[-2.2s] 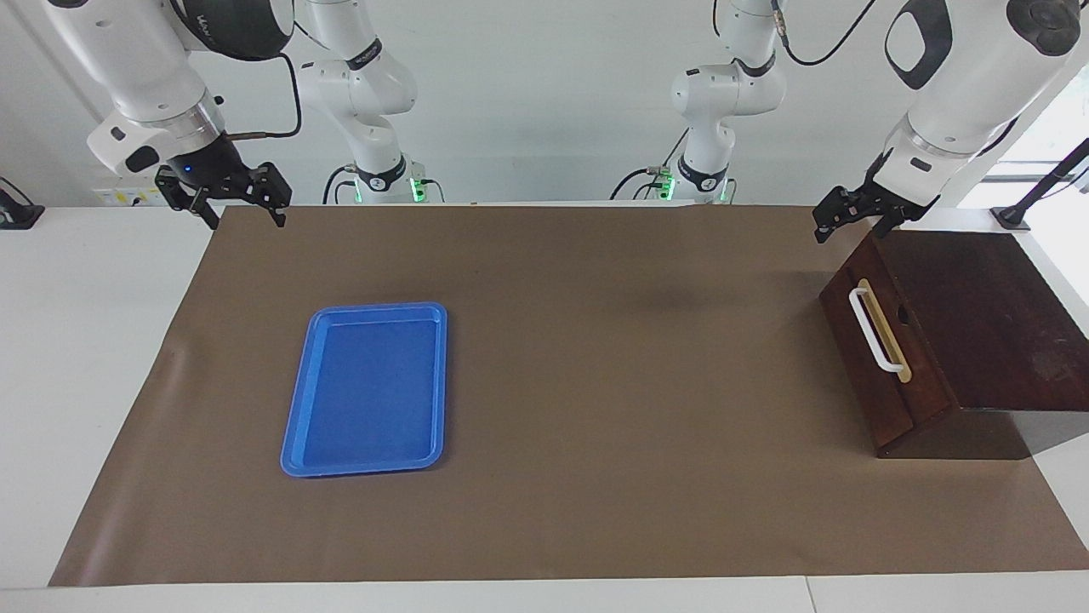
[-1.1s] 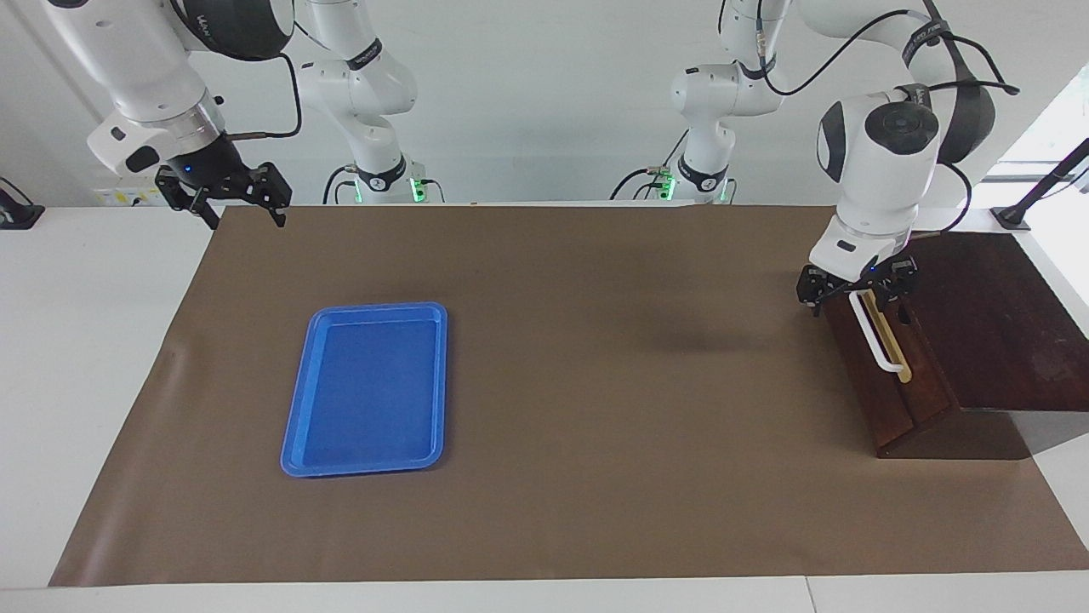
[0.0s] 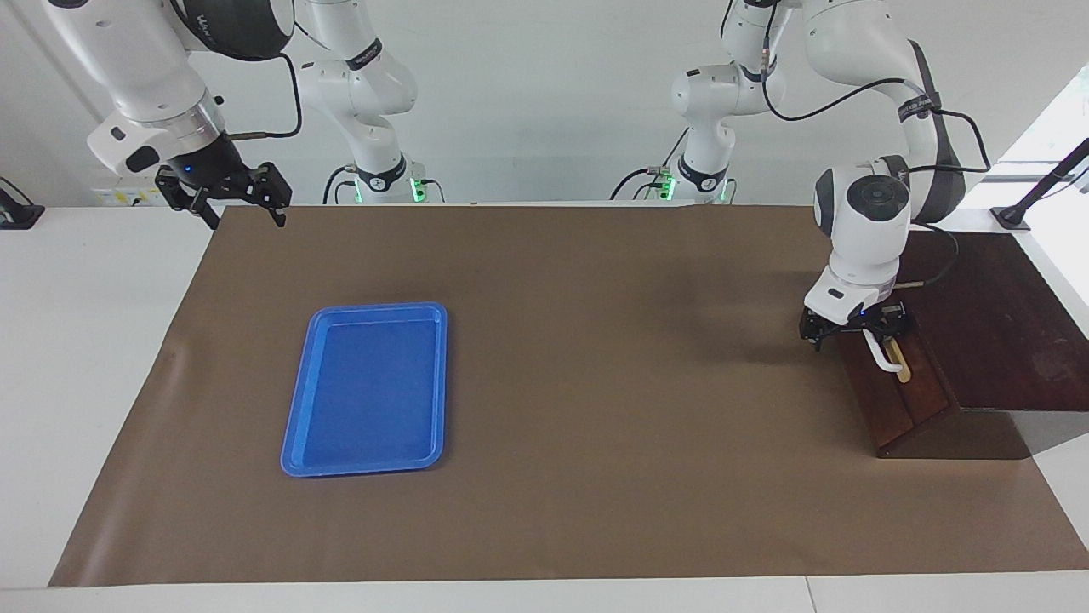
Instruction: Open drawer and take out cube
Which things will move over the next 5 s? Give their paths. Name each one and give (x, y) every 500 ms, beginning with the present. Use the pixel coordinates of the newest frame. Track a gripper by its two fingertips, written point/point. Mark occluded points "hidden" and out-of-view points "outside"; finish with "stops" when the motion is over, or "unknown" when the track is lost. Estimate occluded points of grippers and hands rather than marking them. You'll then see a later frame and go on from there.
yellow cube: hidden (834, 313) (831, 313) (835, 314) (834, 315) (834, 315) (834, 315) (835, 316) (840, 313) (833, 299) (765, 287)
wooden drawer with white handle: (939, 337) (866, 336) stops
robot's left gripper: (820, 350)/(875, 347) (736, 359)/(786, 352) (720, 359)/(770, 352) (736, 356)/(786, 347) (725, 342)/(776, 332) (834, 315)/(875, 287) (855, 333)/(890, 305) (830, 329)/(868, 306) (830, 329)/(853, 315) (859, 308)/(879, 292) (768, 308)/(775, 283)
robot's right gripper: (217, 224)/(279, 223) (231, 227)/(291, 221) (278, 251)/(329, 220) (392, 268)/(416, 221) (459, 297)/(461, 252) (530, 291)/(529, 250) (581, 295)/(579, 256) (612, 307)/(607, 268) (622, 305)/(618, 265) stops

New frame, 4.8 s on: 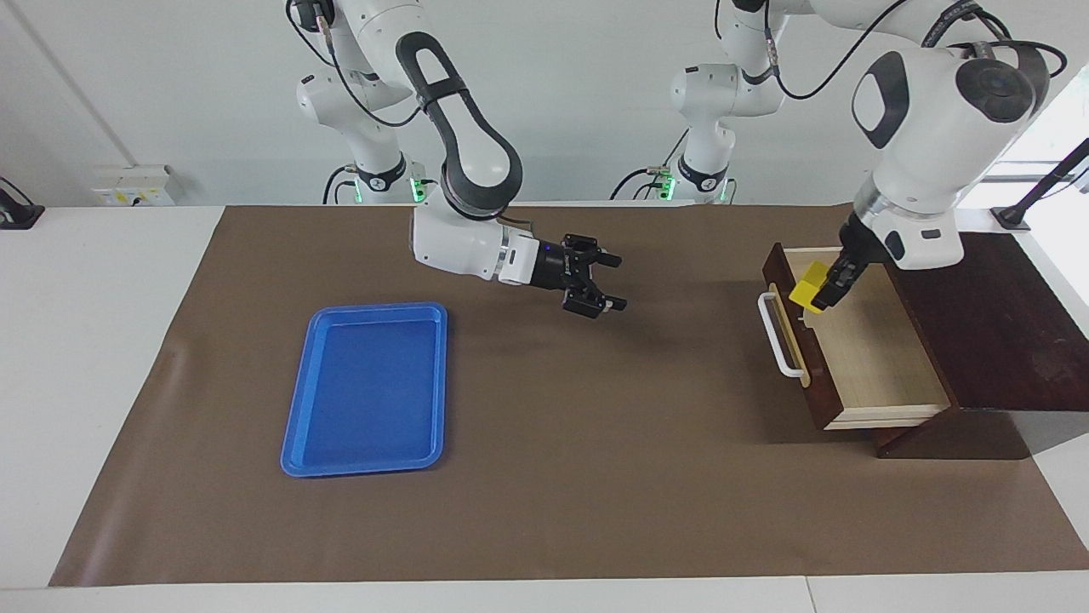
yellow cube: (812, 286) (703, 289) (674, 283) (655, 279) stops
robot's left gripper: (826, 303)/(840, 282) (711, 307)/(714, 281) (688, 297)/(686, 272) (667, 294)/(665, 270) (668, 293)/(666, 270) (672, 294)/(669, 270) (669, 293)/(667, 270) (669, 293)/(667, 270) (671, 291)/(668, 267) (671, 292)/(668, 268) (692, 302)/(685, 262)
robot's right gripper: (625, 304)/(621, 264) (634, 292)/(624, 254) (632, 295)/(619, 261) (633, 294)/(623, 255) (640, 290)/(631, 250) (647, 290)/(640, 250) (651, 292)/(645, 252) (655, 289)/(649, 251) (659, 286)/(656, 262) stops

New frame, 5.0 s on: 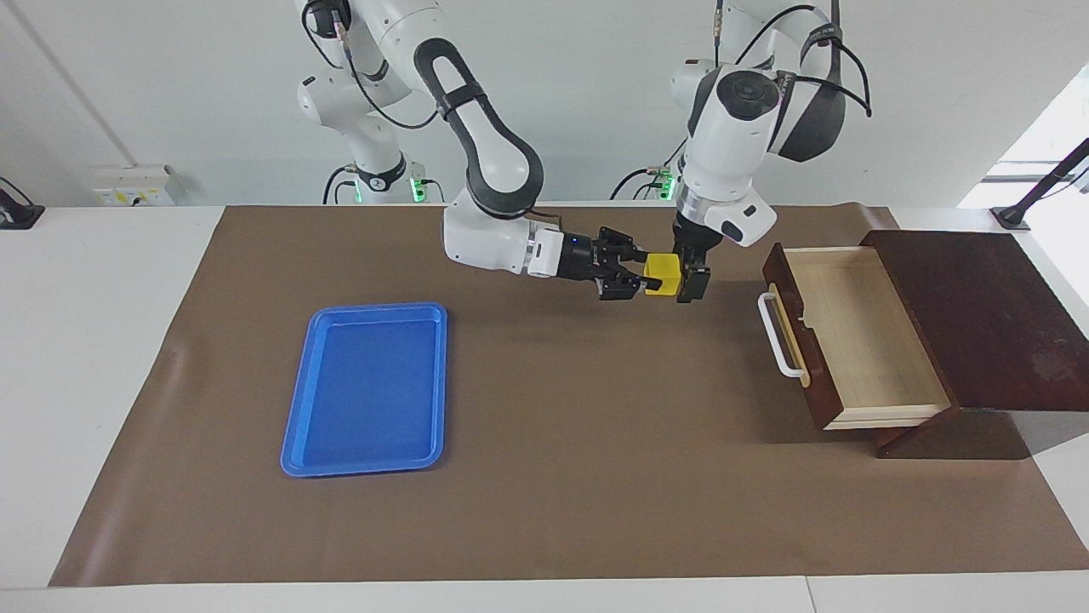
yellow cube: (662, 274) (648, 284) (541, 332) (466, 349) (430, 348) (416, 344) stops
wooden drawer with white handle: (858, 337) (860, 337) (892, 337) (939, 337) stops
robot's left gripper: (700, 305)/(692, 264) (770, 335)/(753, 295) (834, 339)/(814, 300) (902, 333)/(878, 295) (887, 289)/(892, 251) (853, 254)/(893, 233) (826, 242)/(875, 231) (821, 232)/(871, 223) stops
robot's right gripper: (661, 284)/(658, 261) (630, 305)/(629, 281) (536, 345)/(538, 318) (449, 363)/(454, 336) (412, 358)/(417, 334) (412, 354)/(416, 332) (411, 355)/(416, 329) (403, 361)/(412, 324) (414, 360)/(423, 317) (417, 319)/(433, 266) (361, 297)/(399, 248)

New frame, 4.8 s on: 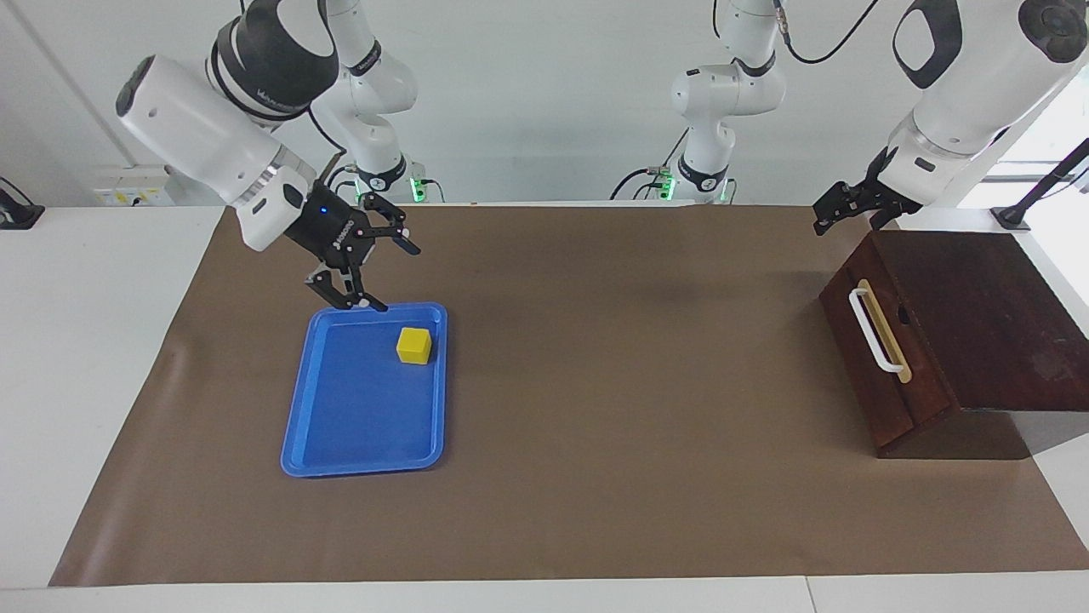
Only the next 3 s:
robot's right gripper: (385, 308)/(415, 256) (285, 295)/(339, 256) (233, 240)/(296, 224) (202, 186)/(270, 182) (208, 208)/(273, 205) (210, 212)/(274, 208) (213, 219)/(277, 215)

